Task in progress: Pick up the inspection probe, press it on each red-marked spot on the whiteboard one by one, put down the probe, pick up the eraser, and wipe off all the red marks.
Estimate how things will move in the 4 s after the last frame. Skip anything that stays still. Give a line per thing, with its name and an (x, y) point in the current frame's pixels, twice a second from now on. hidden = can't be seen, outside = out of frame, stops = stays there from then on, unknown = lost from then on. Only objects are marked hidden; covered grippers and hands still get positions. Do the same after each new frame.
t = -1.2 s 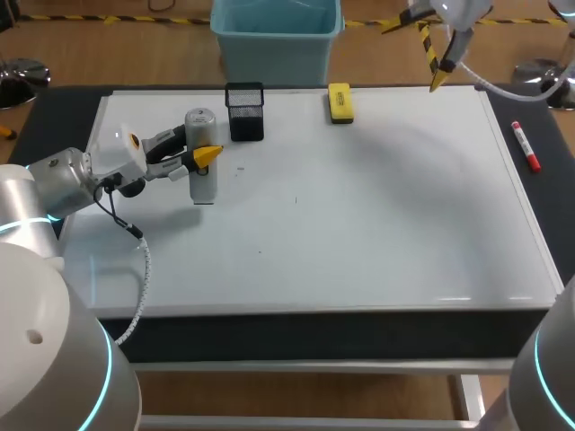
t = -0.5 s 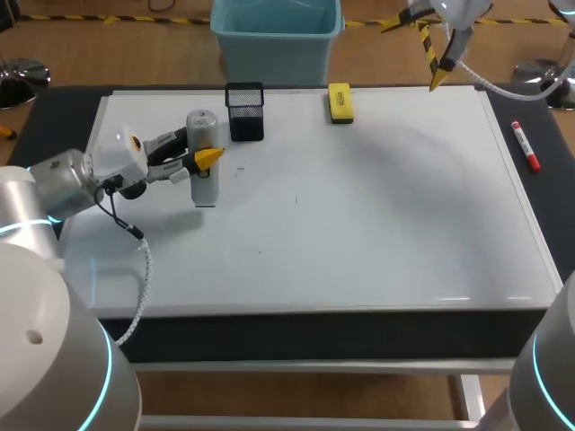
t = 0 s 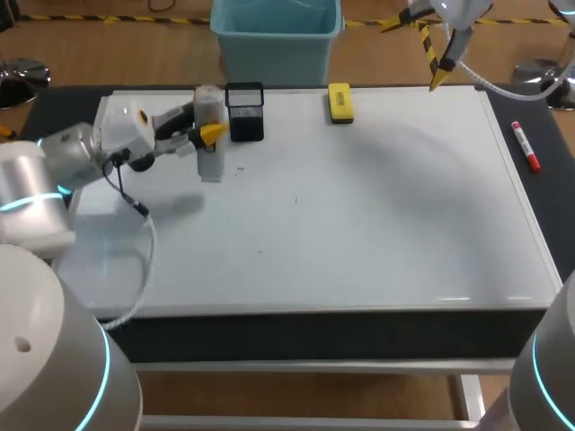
gray cylindrical inspection probe: (209, 134) (220, 91) (231, 60) (239, 52) (242, 58) (245, 68) (247, 81) (248, 89) (249, 92)
robot's left gripper: (217, 112) (222, 60) (239, 35) (244, 29) (251, 37) (254, 48) (257, 62) (256, 70) (259, 71)

